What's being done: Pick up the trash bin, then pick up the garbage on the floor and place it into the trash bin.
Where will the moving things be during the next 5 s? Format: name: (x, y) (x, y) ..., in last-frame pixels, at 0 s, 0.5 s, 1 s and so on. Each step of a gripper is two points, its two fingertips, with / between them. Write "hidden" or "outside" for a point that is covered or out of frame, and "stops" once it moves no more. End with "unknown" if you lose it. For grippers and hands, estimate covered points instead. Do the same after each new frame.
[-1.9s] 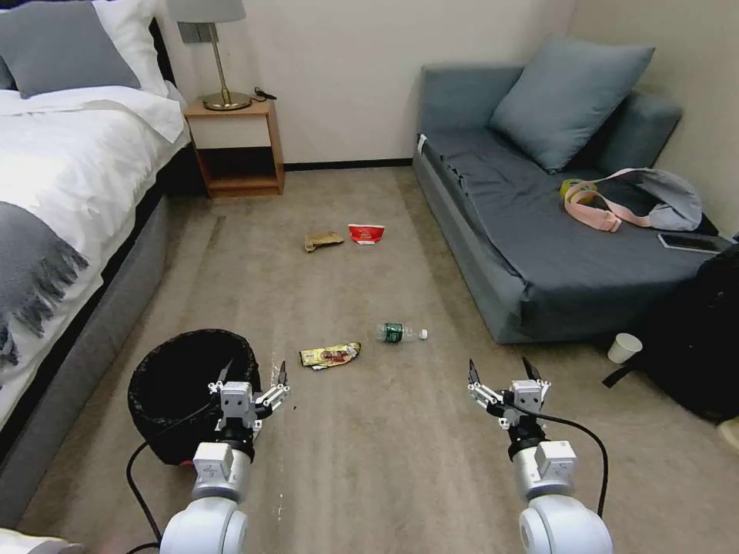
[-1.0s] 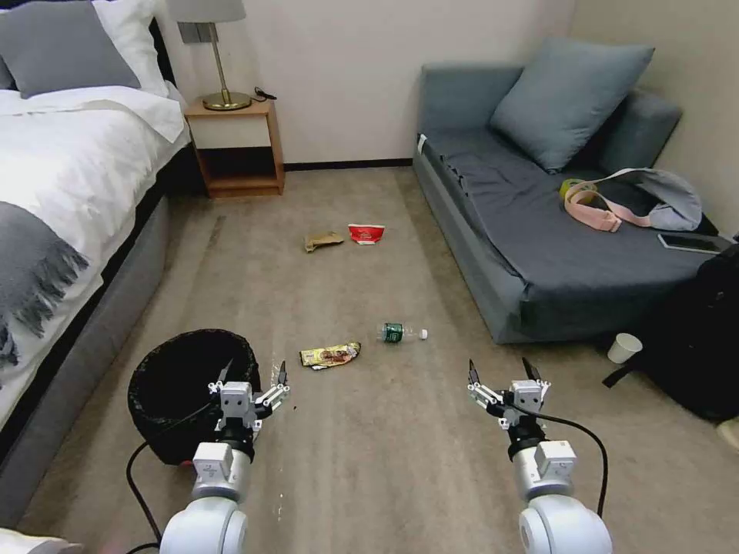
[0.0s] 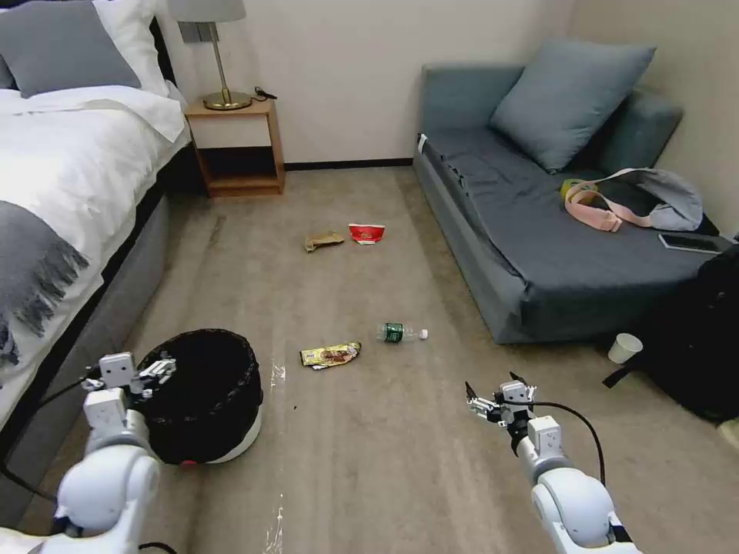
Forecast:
trash bin with black liner: (195, 397) (195, 397) (196, 397) (200, 396) (200, 394) (185, 387) (170, 385) (169, 382) (171, 380) stops
yellow snack wrapper: (330, 356) (330, 356) (330, 356) (333, 356) (332, 356) (330, 356) (330, 356) (330, 356) (329, 364) (325, 392) (323, 424)
plastic bottle with green label: (401, 334) (401, 334) (401, 334) (404, 334) (403, 334) (401, 334) (401, 334) (401, 334) (402, 341) (403, 366) (406, 395)
crumpled brown paper: (323, 241) (323, 241) (323, 241) (326, 241) (325, 241) (323, 241) (323, 241) (323, 241) (322, 246) (319, 259) (318, 274)
flattened red paper cup: (366, 233) (366, 233) (366, 233) (369, 234) (369, 234) (366, 233) (366, 233) (366, 233) (366, 238) (365, 250) (366, 264)
robot's left gripper: (102, 363)/(163, 351) (94, 377)/(150, 365) (126, 391)/(174, 380) (144, 389)/(166, 384) (144, 390)/(153, 388) (126, 374)/(130, 374) (109, 358)/(112, 357) (107, 354)/(109, 354) (111, 354)/(113, 353) (115, 353)/(118, 352) (117, 355)/(120, 354)
robot's right gripper: (513, 376)/(468, 385) (502, 380)/(459, 390) (494, 377)/(451, 387) (491, 374)/(449, 385) (481, 378)/(439, 388) (471, 378)/(430, 388) (474, 371)/(431, 378) (469, 367)/(427, 375) (468, 370)/(427, 378) (466, 371)/(425, 379) (459, 374)/(419, 384)

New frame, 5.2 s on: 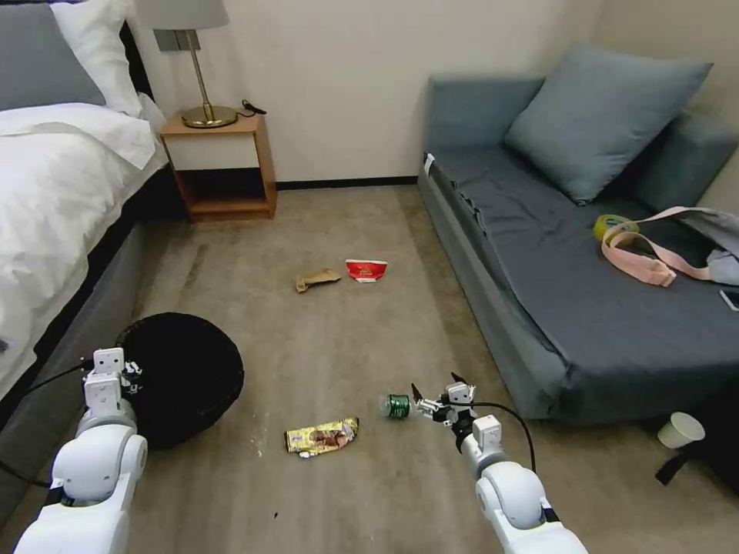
trash bin with black liner: (177, 381) (170, 382) (163, 383) (159, 383) (161, 383) (162, 383) (158, 384) (157, 387) (176, 384) (200, 379) (221, 376)
yellow snack wrapper: (322, 437) (320, 454) (319, 470) (317, 483) (317, 483) (316, 482) (316, 461) (319, 414) (254, 328) (179, 332) (200, 353)
plastic bottle with green label: (408, 406) (409, 421) (411, 436) (412, 448) (412, 448) (412, 448) (412, 448) (412, 448) (412, 448) hidden (412, 448)
crumpled brown paper: (318, 279) (316, 287) (314, 294) (313, 300) stops
flattened red paper cup: (366, 270) (366, 277) (366, 284) stops
robot's left gripper: (118, 356)/(120, 355) (116, 355)/(119, 355) (108, 358)/(110, 357) (99, 359)/(102, 359) (102, 362)/(105, 362) (101, 359)/(104, 359) (97, 360)/(100, 360) (97, 366)/(100, 365) (117, 361)/(119, 360) (146, 353)/(149, 353) (173, 354)/(175, 354)
robot's right gripper: (454, 376)/(414, 387) (417, 386)/(381, 407) (352, 424)/(330, 466) (347, 452)/(336, 498) (350, 453)/(346, 497) (342, 443)/(339, 483) (338, 453)/(336, 471) (338, 427)/(338, 427) (283, 329)/(283, 329) (156, 362)/(156, 362) (226, 377)/(226, 377)

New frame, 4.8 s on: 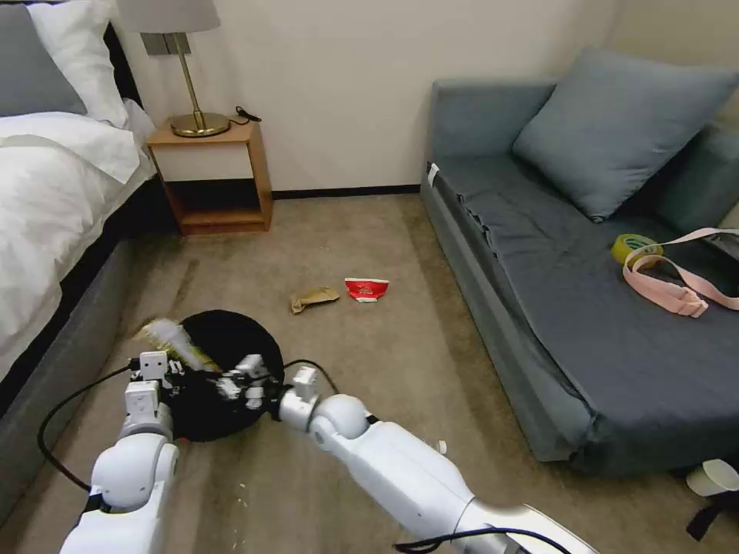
trash bin with black liner: (219, 375) (221, 378) (214, 383) (208, 389) (208, 388) (205, 387) (204, 385) (207, 383) (217, 383) (225, 386) (232, 387)
yellow snack wrapper: (181, 346) (218, 364) (208, 385) (201, 397) (201, 397) (197, 396) (196, 394) (198, 391) (209, 391) (216, 394) (224, 397)
plastic bottle with green label: (412, 448) (412, 448) (412, 448) (412, 448) (412, 448) (412, 448) (408, 442) (387, 427) (310, 380) (264, 354) (258, 361)
robot's left gripper: (166, 351)/(168, 351) (170, 353)/(172, 353) (163, 360)/(165, 360) (152, 370)/(155, 370) (151, 366)/(154, 366) (149, 364)/(151, 364) (147, 360)/(149, 360) (147, 359)/(150, 359) (165, 360)/(168, 360) (172, 360)/(175, 360) (178, 364)/(181, 363)
robot's right gripper: (194, 374)/(194, 375) (231, 384)/(231, 385) (244, 372)/(228, 392) (353, 380)/(340, 419) (407, 415)/(397, 456) (400, 428)/(391, 467) (396, 438)/(391, 456) (386, 425)/(384, 433) (312, 360)/(309, 367) (248, 349)/(244, 356) (258, 348)/(246, 368)

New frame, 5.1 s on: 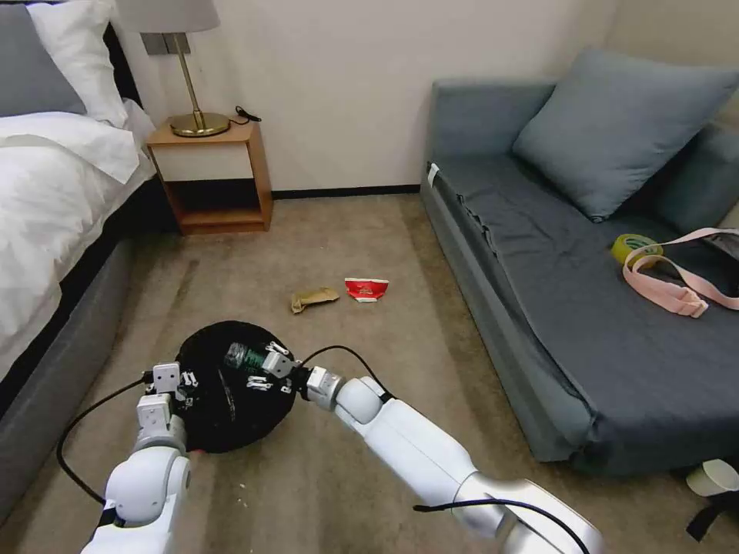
trash bin with black liner: (234, 387) (217, 384) (192, 376) (182, 377) (183, 380) (185, 378) (187, 377) (184, 378) (185, 378) (188, 376) (191, 374)
yellow snack wrapper: (227, 396) (204, 393) (177, 385) (168, 385) (169, 387) (171, 386) (172, 385) (168, 387) (168, 386) (170, 383) (173, 381)
plastic bottle with green label: (255, 362) (228, 392) (202, 398) (193, 398) (195, 400) (197, 399) (198, 398) (195, 401) (196, 401) (198, 398) (201, 397)
crumpled brown paper: (313, 300) (315, 299) (314, 300) (313, 300) (309, 328) (304, 373) (298, 419) (294, 445) (293, 452) stops
flattened red paper cup: (366, 290) (368, 289) (367, 289) (366, 290) (367, 316) (368, 360) (369, 403) (370, 428) (371, 435) hidden (371, 435)
robot's left gripper: (182, 363)/(184, 363) (178, 362)/(180, 362) (127, 355)/(130, 354) (118, 356)/(121, 356) (123, 361)/(126, 361) (122, 359)/(125, 359) (126, 360)/(129, 359) (127, 359)/(130, 359) (123, 358)/(126, 357) (130, 354)/(133, 353) (132, 353)/(134, 353)
robot's right gripper: (251, 345)/(235, 370) (238, 320)/(210, 362) (364, 309)/(334, 333) (398, 337)/(368, 356) (390, 340)/(360, 361) (383, 339)/(354, 361) (363, 341)/(337, 371) (301, 361)/(283, 404) (288, 417)/(283, 466) (292, 412)/(285, 454) (296, 424)/(290, 466)

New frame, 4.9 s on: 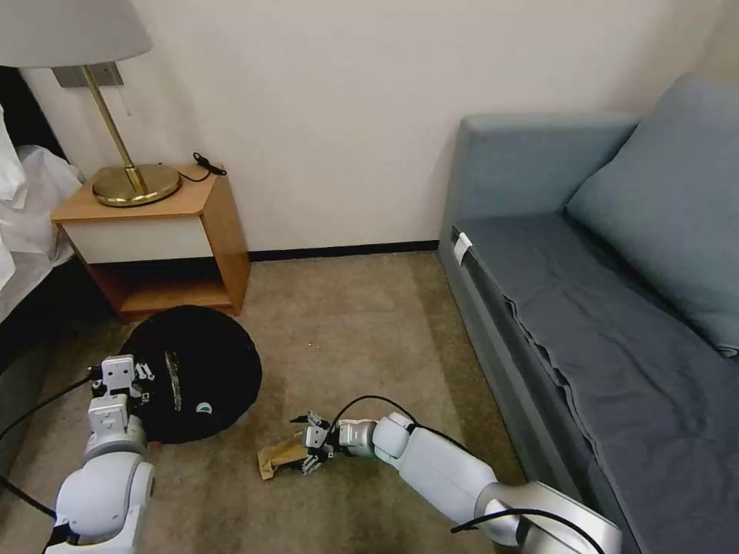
trash bin with black liner: (191, 374) (191, 375) (193, 377) (191, 380) (184, 379) (181, 375) (193, 370) (205, 372) (217, 373) stops
yellow snack wrapper: (173, 381) (174, 382) (177, 384) (174, 387) (167, 385) (165, 382) (178, 377) (191, 378) (204, 380) stops
plastic bottle with green label: (201, 397) (202, 398) (204, 399) (202, 403) (196, 402) (194, 397) (204, 394) (216, 395) (229, 396) stops
crumpled brown paper: (293, 452) (293, 452) (294, 448) (294, 448) (284, 406) (301, 343) (242, 306) (231, 323) (220, 339) (220, 354) (204, 372)
robot's left gripper: (132, 352)/(134, 352) (132, 353)/(135, 352) (134, 356)/(137, 355) (131, 359)/(134, 359) (122, 358)/(125, 358) (121, 354)/(124, 353) (136, 348)/(139, 348) (151, 348)/(154, 347) (162, 349)/(165, 348) stops
robot's right gripper: (295, 421)/(289, 464) (294, 426)/(288, 468) (303, 427)/(299, 453) (309, 442)/(309, 444) (300, 402)/(300, 402) (318, 341)/(318, 341) (265, 314)/(265, 314) (258, 330)/(258, 330) (250, 345)/(250, 345) (244, 345)/(237, 356) (256, 338)/(236, 371)

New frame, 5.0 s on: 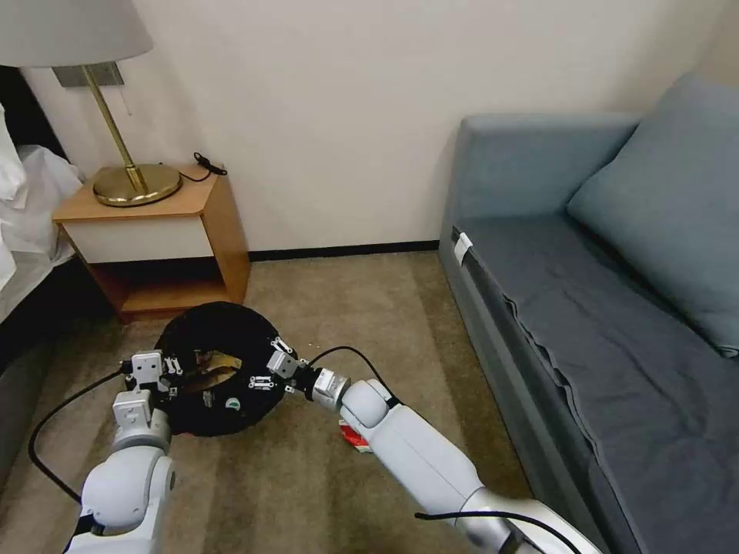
trash bin with black liner: (219, 369) (210, 373) (196, 375) (198, 377) (200, 378) (201, 376) (201, 376) (201, 376) (201, 376) (209, 374) (214, 372)
yellow snack wrapper: (206, 379) (193, 382) (180, 384) (182, 386) (185, 387) (186, 386) (186, 387) (185, 387) (185, 386) (193, 385) (197, 384)
plastic bottle with green label: (230, 394) (219, 396) (207, 398) (208, 400) (210, 401) (211, 400) (211, 400) (211, 400) (212, 400) (219, 398) (224, 397)
crumpled brown paper: (204, 372) (197, 375) (186, 379) (187, 380) (190, 382) (191, 380) (191, 381) (190, 379) (191, 378) (199, 375) (203, 373)
flattened red paper cup: (371, 435) (371, 435) (371, 435) (371, 435) (371, 435) (371, 435) (367, 430) (363, 393) (346, 340) (280, 322) (236, 322)
robot's left gripper: (165, 347)/(167, 346) (154, 350)/(157, 350) (138, 353)/(141, 353) (140, 354)/(143, 354) (141, 356)/(144, 356) (142, 355)/(145, 354) (142, 355)/(145, 355) (143, 354)/(146, 354) (142, 355)/(145, 355) (153, 356)/(155, 356) (154, 351)/(157, 351)
robot's right gripper: (256, 338)/(236, 371) (290, 324)/(266, 362) (340, 342)/(321, 379) (354, 383)/(339, 422) (372, 413)/(360, 452) (377, 420)/(367, 449) (367, 428)/(364, 435) (362, 407)/(362, 407) (355, 347)/(355, 347) (277, 307)/(277, 307) (229, 337)/(229, 337)

